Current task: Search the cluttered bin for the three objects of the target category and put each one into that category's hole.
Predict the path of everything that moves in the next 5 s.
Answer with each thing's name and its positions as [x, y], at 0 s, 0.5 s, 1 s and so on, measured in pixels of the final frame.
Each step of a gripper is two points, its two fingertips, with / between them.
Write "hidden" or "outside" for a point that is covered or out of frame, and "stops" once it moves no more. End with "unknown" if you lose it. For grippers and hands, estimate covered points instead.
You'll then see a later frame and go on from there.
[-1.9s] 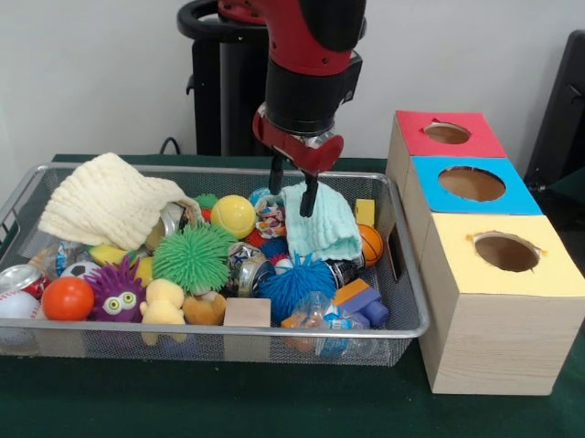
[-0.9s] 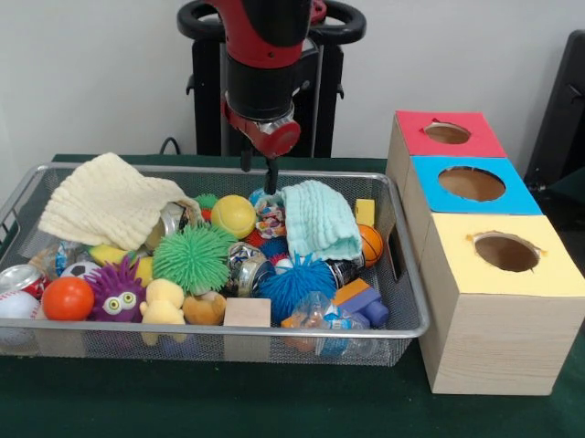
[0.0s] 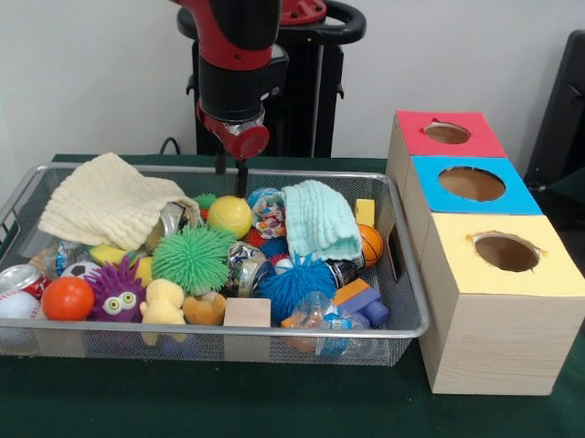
colorful polka-dot scrunchie: [271, 218] [272, 218] [273, 218] [274, 217] [274, 218] [273, 221] [273, 228] stops
gripper: [233, 188]/[218, 172] [239, 181]/[224, 165] [260, 178]/[244, 163] [283, 187]/[266, 172] [288, 195]/[271, 180] [285, 199]/[268, 184] [277, 202]/[259, 186] [275, 204]/[256, 189] [273, 208]/[254, 193] [271, 217]/[252, 202] [271, 219]/[252, 203]

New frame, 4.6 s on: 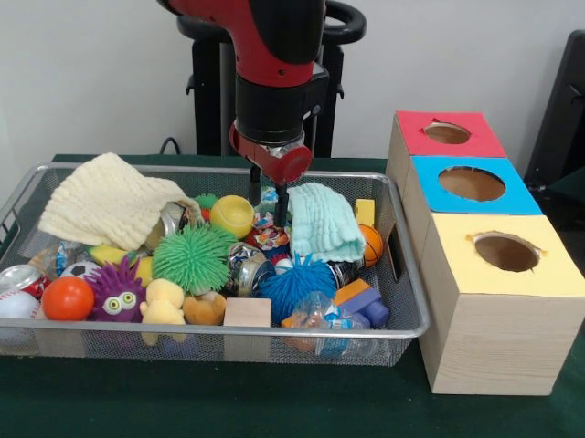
colorful polka-dot scrunchie: [272, 231] [272, 232] [272, 233] [266, 238] [267, 240] [271, 234] [290, 203] [311, 172] [317, 175] [316, 188] [270, 203]
mint green cloth: [324, 224] [324, 224] [323, 224] [319, 223] [319, 223] [323, 223] [332, 212] [330, 205] [304, 230] [297, 251] [290, 256]
multicolored spiky caterpillar toy: [248, 235] [248, 235] [248, 235] [246, 236] [245, 236] [248, 235] [267, 219] [290, 197] [286, 195] [279, 210] [233, 223]
yellow tennis ball: [231, 217] [231, 217] [232, 219] [226, 229] [230, 226] [229, 221] [224, 215] [220, 213] [222, 213] [221, 214] hidden
gripper: [271, 218]/[252, 202] [271, 219]/[252, 203] [272, 222]/[254, 206] [268, 252]/[251, 236] [259, 255]/[257, 253] [258, 255]/[256, 253] [272, 221]/[270, 219] [293, 173]/[291, 172] [283, 173]/[280, 171] [279, 184]/[276, 182] [251, 203]/[249, 202]

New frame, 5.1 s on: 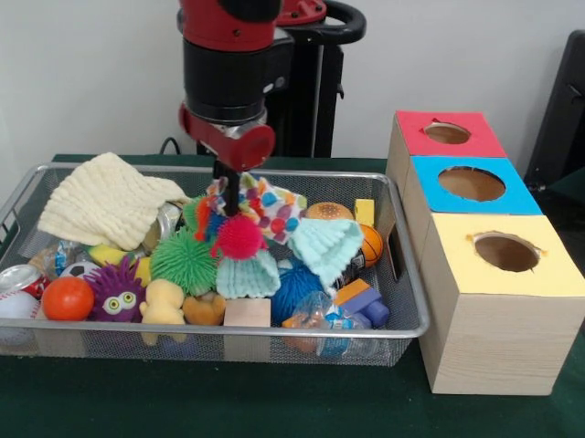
colorful polka-dot scrunchie: [259, 206] [220, 204] [219, 211] [228, 217] [234, 218] [241, 217] [246, 218] [249, 218] [251, 218] [252, 219] [258, 224]
mint green cloth: [288, 256] [264, 250] [263, 250] [265, 252] [266, 253] [266, 252] [260, 249] stops
multicolored spiky caterpillar toy: [222, 225] [181, 222] [178, 227] [184, 235] [191, 237] [196, 239] [200, 236] [202, 235] [204, 234] stops
gripper: [218, 206]/[216, 204] [175, 198]/[173, 196] [180, 215]/[169, 205] [193, 223]/[172, 206] [204, 225]/[182, 207] [213, 223]/[191, 206] [240, 206]/[215, 190] [252, 194]/[226, 178] [255, 195]/[229, 179] [257, 206]/[232, 190] [258, 212]/[241, 201]

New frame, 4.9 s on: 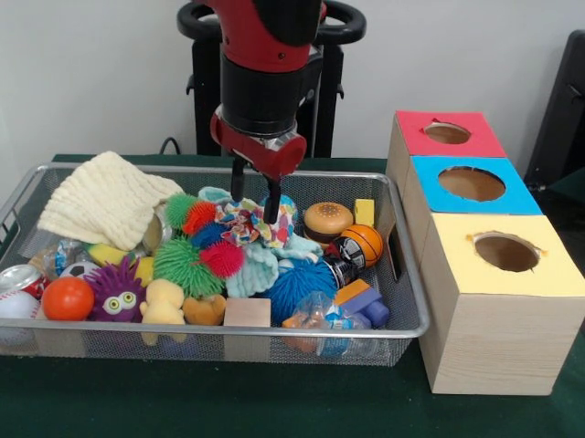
colorful polka-dot scrunchie: [256, 223] [267, 229] [268, 229] [267, 227] [266, 226] [266, 226] [265, 227] stops
gripper: [259, 215]/[234, 198] [256, 204]/[256, 204] [255, 200]/[255, 200] [260, 194]/[260, 194] [268, 181]/[268, 181] [277, 191]/[250, 174] [266, 200]/[241, 183] [242, 218]/[219, 200] [240, 222]/[218, 204] [254, 210]/[231, 193] [268, 206]/[245, 189]

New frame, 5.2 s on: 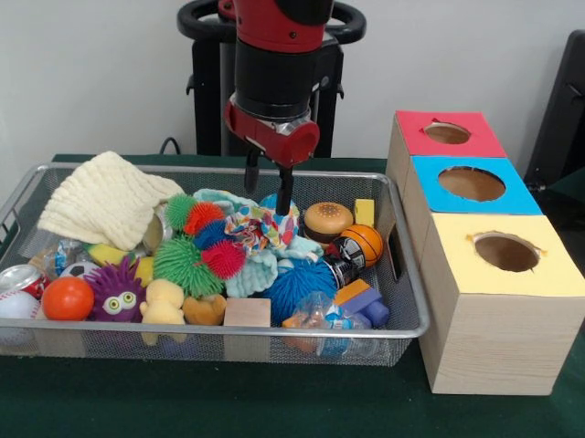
colorful polka-dot scrunchie: [261, 229] [261, 229] [261, 228] [257, 224] [251, 218] [250, 207] [269, 174] [305, 158] [358, 176] [446, 218] [493, 242]
gripper: [270, 206]/[247, 190] [273, 214]/[250, 198] [275, 226]/[252, 210] [266, 230]/[244, 213] [247, 217]/[247, 217] [245, 211]/[245, 211] [267, 167]/[267, 167] [301, 153]/[301, 153] [358, 180]/[358, 180] [437, 223]/[437, 223] [498, 247]/[498, 247]

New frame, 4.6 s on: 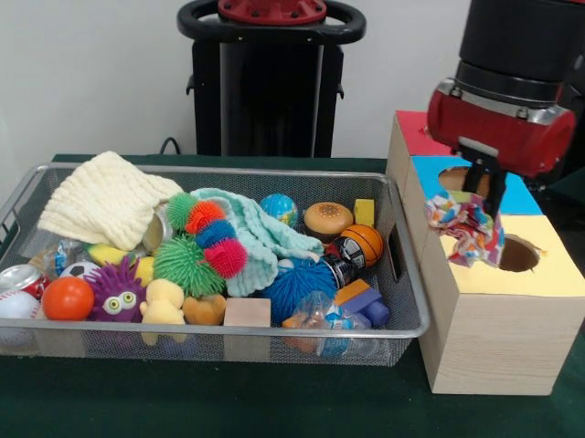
colorful polka-dot scrunchie: [465, 227] [500, 245] [531, 255] [549, 246] [541, 249] [520, 249] [502, 252] [495, 259] [496, 259] [491, 251] [487, 247]
gripper: [450, 229]/[450, 229] [503, 251]/[503, 251] [517, 261]/[517, 261] [537, 248]/[537, 248] [530, 251]/[530, 251] [507, 251]/[507, 251] [488, 253]/[488, 253] [478, 261]/[478, 261] [482, 260]/[482, 260] [472, 248]/[472, 248] [471, 245]/[471, 245]

